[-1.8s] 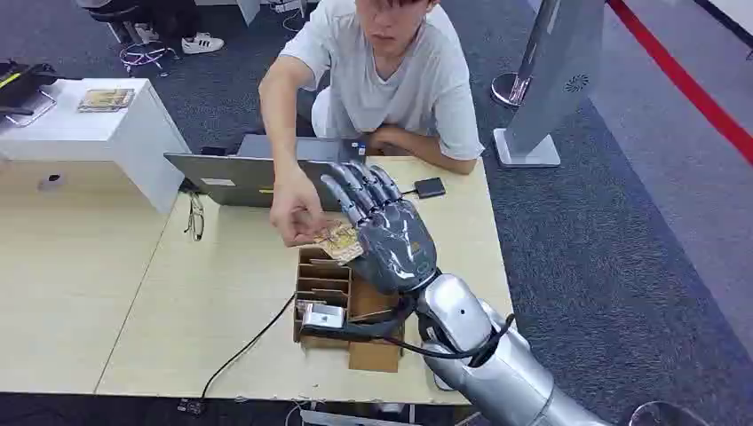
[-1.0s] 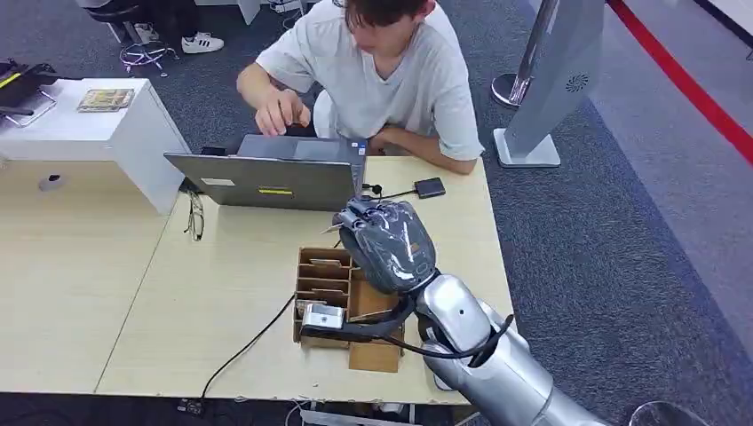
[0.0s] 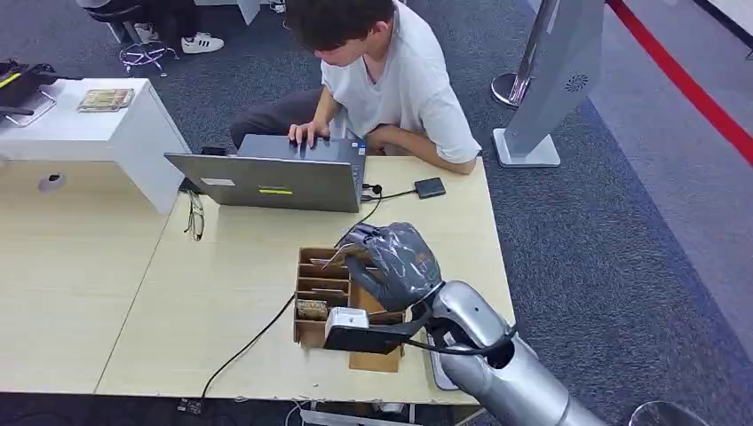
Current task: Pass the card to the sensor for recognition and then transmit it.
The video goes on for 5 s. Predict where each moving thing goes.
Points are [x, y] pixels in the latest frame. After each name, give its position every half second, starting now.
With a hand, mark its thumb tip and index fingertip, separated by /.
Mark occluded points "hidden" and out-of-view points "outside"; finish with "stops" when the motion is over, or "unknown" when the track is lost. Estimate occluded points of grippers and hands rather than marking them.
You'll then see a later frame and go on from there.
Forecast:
yellow printed card: [338, 254] [372, 258] [405, 261] [443, 260] [488, 270] [506, 292] [505, 314] [494, 326] [477, 333] [459, 339] [455, 337]
right robot hand: [348, 258]/[339, 245] [381, 259]/[374, 245] [413, 260]/[409, 245] [448, 259]/[446, 241] [495, 267]/[489, 249] [516, 286]/[504, 268] [516, 307]/[498, 289] [506, 321]/[484, 304] [488, 330]/[466, 314] [469, 339]/[448, 324] [464, 336]/[446, 320]

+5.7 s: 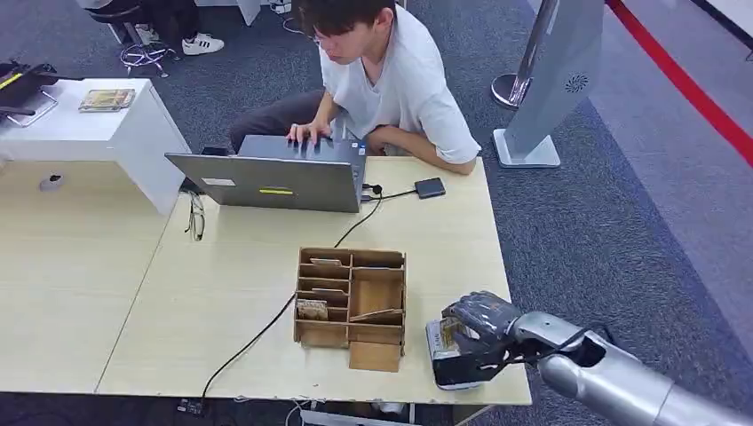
yellow printed card: [451, 334] [444, 342] [434, 346] [431, 346] [431, 346] [432, 332] [435, 309] [424, 295] [394, 291] [371, 283] [349, 277]
right robot hand: [455, 333]/[444, 314] [447, 339]/[435, 321] [438, 342]/[426, 325] [435, 343]/[423, 325] [434, 344]/[422, 325] [436, 331]/[426, 312] [440, 309]/[433, 291] [431, 295]/[425, 279] [404, 291]/[398, 276] [382, 283]/[375, 270] [363, 276]/[354, 264]
human hand on the left: [329, 136]/[314, 142] [328, 136]/[312, 142] [289, 127]/[272, 122] outside outside outside outside outside [252, 125]/[242, 118] [292, 71]/[286, 83] [304, 126]/[324, 152]

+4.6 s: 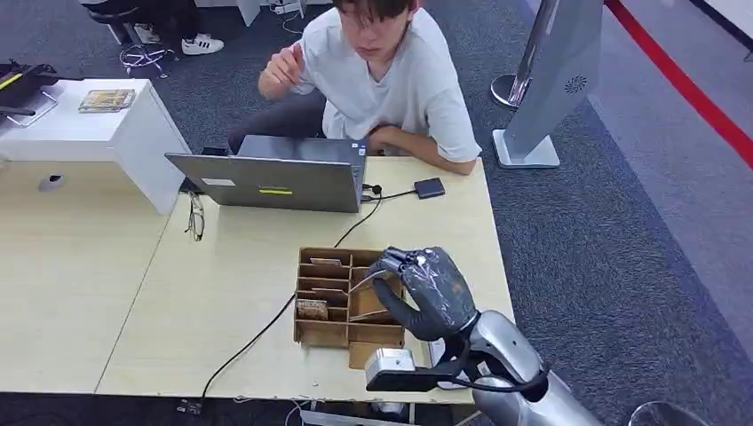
yellow printed card: [366, 281] [345, 275] [337, 265] [331, 253] [323, 240] [274, 205] hidden hidden hidden [314, 105] [312, 127]
right robot hand: [378, 281]/[371, 268] [359, 274]/[350, 263] [348, 265]/[339, 254] [340, 256]/[331, 244] [330, 249]/[323, 232] [308, 281]/[319, 198] [310, 298]/[319, 205] [318, 313]/[320, 222] [327, 327]/[322, 240] [335, 364]/[325, 281] [349, 370]/[332, 294]
human hand on the left: [300, 60]/[295, 77] [305, 142]/[332, 171] [310, 182]/[332, 210] [316, 212]/[324, 237] [318, 236]/[314, 259] [266, 197]/[273, 217] [271, 173]/[275, 188] [290, 151]/[288, 163] [309, 130]/[301, 138] [311, 111]/[316, 118] [309, 120]/[301, 126]

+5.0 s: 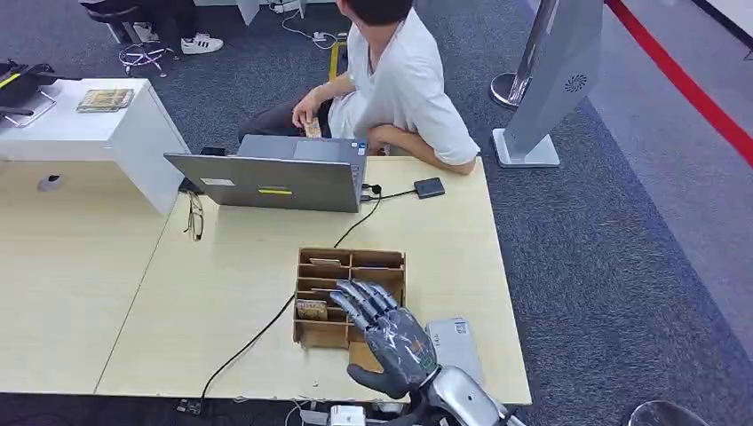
yellow printed card: [312, 127] [318, 122] [315, 91] [315, 95] [319, 108] [319, 97] [314, 94] [315, 97] [314, 111] [311, 128] [306, 121]
right robot hand: [349, 370]/[332, 294] [354, 367]/[335, 298] [360, 358]/[340, 299] [367, 343]/[347, 291] [376, 331]/[357, 282] [382, 327]/[364, 283] [383, 321]/[368, 282] [384, 317]/[371, 281] [384, 314]/[373, 278] [384, 311]/[375, 275] [383, 308]/[374, 272]
human hand on the left: [309, 120]/[301, 126] [313, 115]/[306, 120] [309, 98]/[313, 110] [310, 99]/[310, 108] [315, 106]/[310, 115] [313, 98]/[314, 109] [309, 100]/[311, 112] [309, 102]/[309, 114] [309, 112]/[305, 121] [307, 124]/[302, 131] [302, 121]/[300, 129]

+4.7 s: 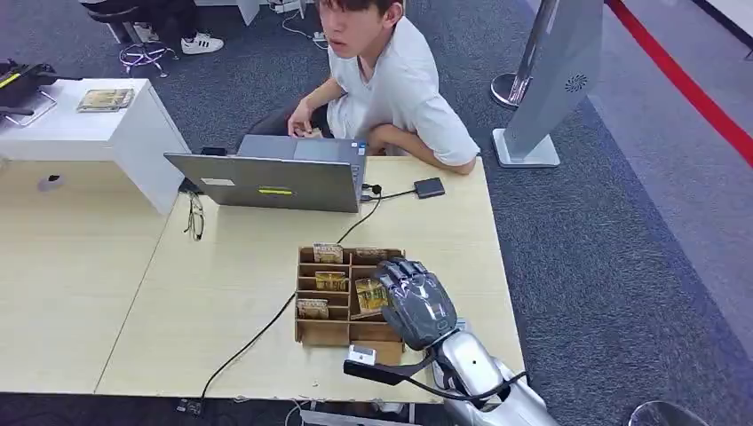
yellow printed card: [311, 134] [302, 111] [308, 113] [313, 101] [306, 107] [306, 233] hidden hidden hidden hidden hidden
right robot hand: [384, 309]/[375, 273] [382, 307]/[373, 271] [380, 305]/[369, 268] [378, 304]/[366, 263] [374, 313]/[358, 253] [351, 326]/[335, 256] [343, 328]/[328, 258] [342, 326]/[326, 257] [342, 324]/[325, 257] [344, 326]/[327, 260] [348, 330]/[333, 264]
human hand on the left: [307, 128]/[300, 134] [299, 116]/[299, 125] [301, 115]/[300, 123] [301, 94]/[300, 104] [296, 91]/[297, 106] [304, 223]/[298, 236] [331, 277]/[324, 289] [352, 300]/[345, 313] [364, 312]/[355, 327] [361, 316]/[350, 329] [350, 305]/[338, 317]

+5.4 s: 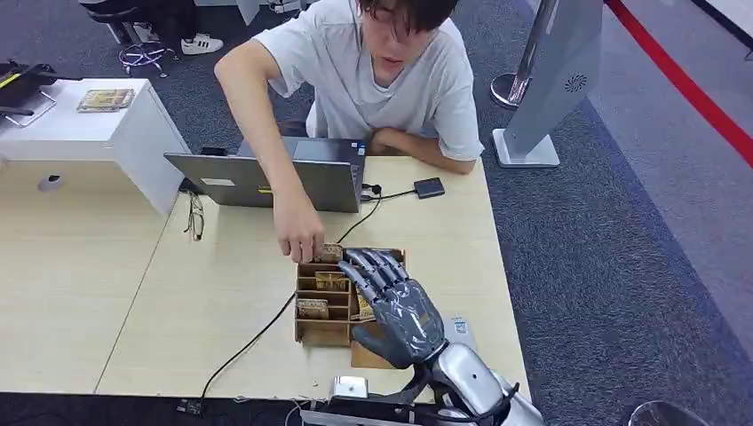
right robot hand: [354, 333]/[340, 264] [369, 331]/[356, 265] [381, 334]/[368, 271] [383, 335]/[368, 281] [382, 339]/[366, 290] [378, 345]/[362, 297] [374, 346]/[356, 300] [368, 341]/[350, 294] [373, 339]/[354, 293] [379, 333]/[364, 297] [384, 322]/[375, 305]
human hand on the left: [319, 251]/[307, 260] [326, 249]/[315, 260] [325, 248]/[314, 259] [309, 150]/[299, 160] [296, 108]/[285, 113] [291, 133]/[278, 133] outside outside outside outside outside

